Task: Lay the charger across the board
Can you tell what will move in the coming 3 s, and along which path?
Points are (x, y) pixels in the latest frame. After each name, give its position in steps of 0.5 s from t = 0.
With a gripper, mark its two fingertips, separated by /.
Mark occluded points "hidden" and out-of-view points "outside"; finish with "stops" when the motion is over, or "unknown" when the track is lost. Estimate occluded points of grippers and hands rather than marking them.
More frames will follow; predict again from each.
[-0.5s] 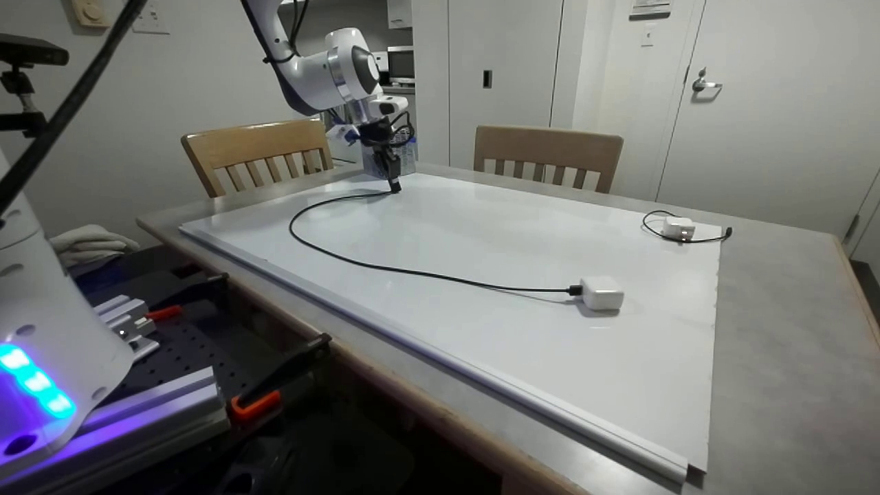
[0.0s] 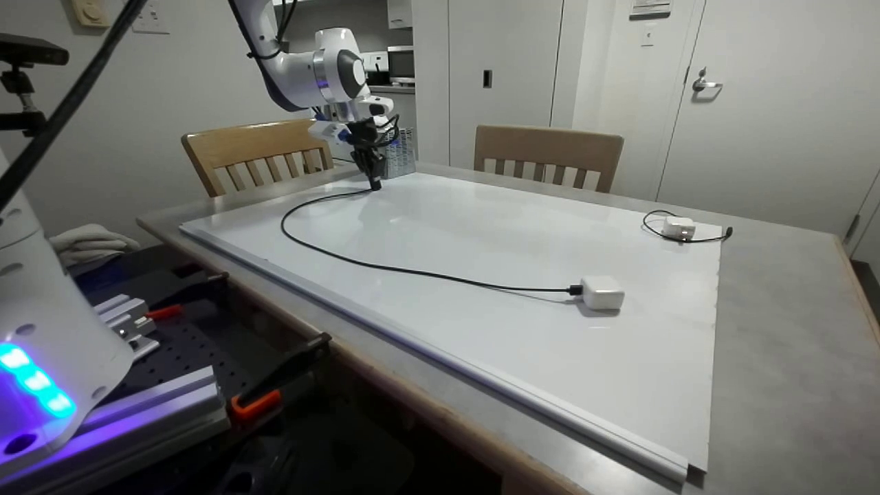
black charger cable: (366, 265) (367, 265) (368, 265) (369, 266) (381, 268) (392, 269) (389, 268)
gripper: (378, 187)/(376, 186) (358, 185)/(356, 185) (346, 184)/(345, 184) (332, 184)/(330, 184) (320, 183)/(317, 183) (314, 181)/(311, 181) (322, 180)/(303, 178)

